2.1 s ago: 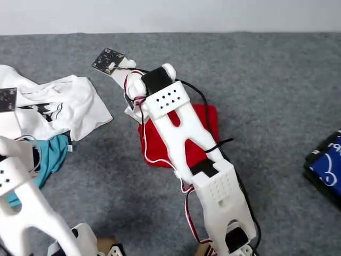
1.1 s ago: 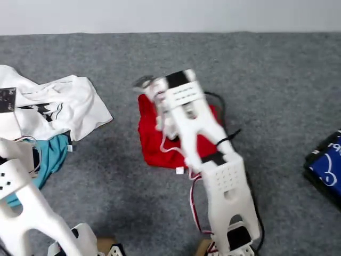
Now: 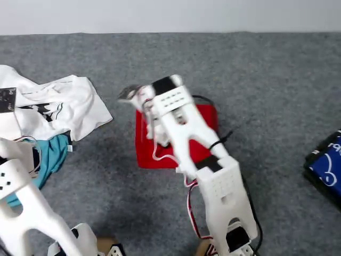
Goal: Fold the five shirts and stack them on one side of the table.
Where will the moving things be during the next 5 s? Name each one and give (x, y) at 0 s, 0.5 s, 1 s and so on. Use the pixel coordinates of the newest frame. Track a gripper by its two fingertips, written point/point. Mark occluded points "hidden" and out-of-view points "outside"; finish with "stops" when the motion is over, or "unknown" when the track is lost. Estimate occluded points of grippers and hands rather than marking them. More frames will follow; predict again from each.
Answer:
red shirt: (177, 135) (176, 135) (176, 135) (176, 135) (176, 135) (176, 135) (176, 135) (176, 135) (176, 135) (189, 130) (209, 122)
left gripper: (26, 147)/(31, 146) (26, 147)/(31, 146) (26, 147)/(31, 146) (26, 147)/(31, 146) (26, 147)/(31, 146) (26, 147)/(31, 146) (26, 148)/(32, 147) (30, 153)/(36, 152) (33, 150)/(38, 149) (34, 147)/(39, 147) (34, 147)/(39, 147)
right gripper: (155, 135)/(159, 132) (128, 152)/(131, 147) (137, 147)/(141, 143) (164, 136)/(169, 132) (188, 146)/(192, 143) (192, 149)/(199, 144) (197, 140)/(216, 136) (196, 141)/(216, 139) (199, 142)/(211, 141) (215, 132)/(221, 131) (237, 114)/(243, 111)

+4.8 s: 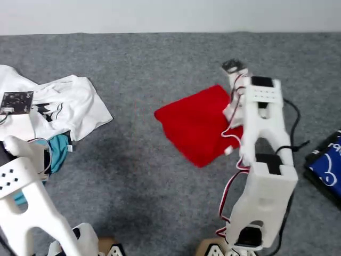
red shirt: (207, 124) (212, 120) (216, 116) (219, 114) (219, 113) (220, 112) (223, 108) (244, 99) (287, 99) (321, 131) (330, 146)
right gripper: (235, 117)/(240, 115) (239, 108)/(249, 106) (243, 99)/(258, 98) (239, 100)/(255, 101) (228, 107)/(246, 112) (220, 113)/(237, 119) (230, 108)/(237, 112) (261, 88)/(266, 91) (306, 76)/(311, 80) (339, 109)/(340, 113) outside

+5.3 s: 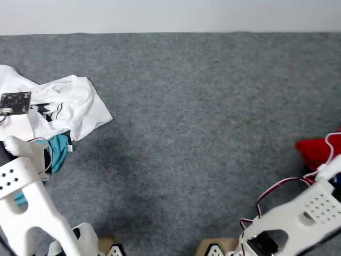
red shirt: (336, 155) (336, 158) (337, 161) (338, 164) stops

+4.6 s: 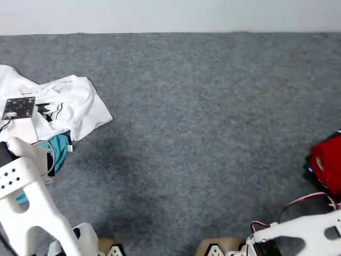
left gripper: (38, 152)/(44, 151) (38, 152)/(44, 151) (38, 152)/(44, 151) (38, 152)/(44, 151) (38, 152)/(44, 151) (37, 153)/(42, 152) (35, 154)/(40, 153) (40, 158)/(45, 158) (41, 159)/(46, 159) (30, 131)/(41, 130) (7, 126)/(30, 125)

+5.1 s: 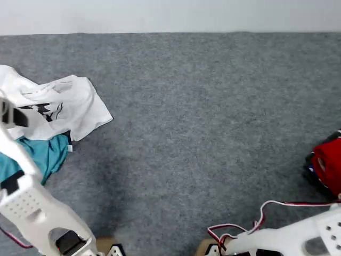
white printed shirt: (45, 108) (45, 108) (45, 106) (51, 94) (108, 80) (154, 96) (135, 107) (131, 112) (129, 113) stops
left gripper: (3, 127)/(28, 125) (1, 122)/(17, 122) (12, 108)/(17, 108) (41, 67)/(46, 67) (115, 37)/(121, 39) (127, 46)/(132, 48) (64, 78)/(69, 78) (49, 108)/(53, 107) (48, 119)/(52, 118) (50, 123)/(54, 122) (51, 123)/(55, 122)
right gripper: outside outside outside outside outside outside (267, 172)/(274, 170) (196, 151)/(202, 146) (154, 151)/(161, 141) (136, 156)/(145, 142) (133, 156)/(140, 147)

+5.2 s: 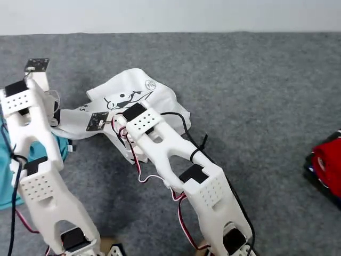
white printed shirt: (128, 113) (128, 113) (126, 114) (132, 121) (136, 122) (135, 123) (134, 124) (134, 124) (134, 117) (134, 109) (159, 78)
left gripper: (51, 123)/(55, 122) (55, 118)/(59, 117) (58, 110)/(62, 109) (61, 99)/(66, 98) (71, 71)/(76, 72) (72, 93)/(77, 93) (74, 115)/(78, 115) (74, 115)/(78, 115) (75, 87)/(80, 88) (76, 60)/(82, 61) (49, 20)/(56, 18)
right gripper: (134, 156)/(138, 150) (141, 145)/(145, 141) (151, 132)/(155, 128) (204, 107)/(209, 102) (236, 100)/(242, 93) (201, 128)/(211, 118) (167, 157)/(179, 143) (167, 158)/(177, 146) (192, 116)/(199, 108) (216, 75)/(221, 70) (267, 68)/(273, 61)

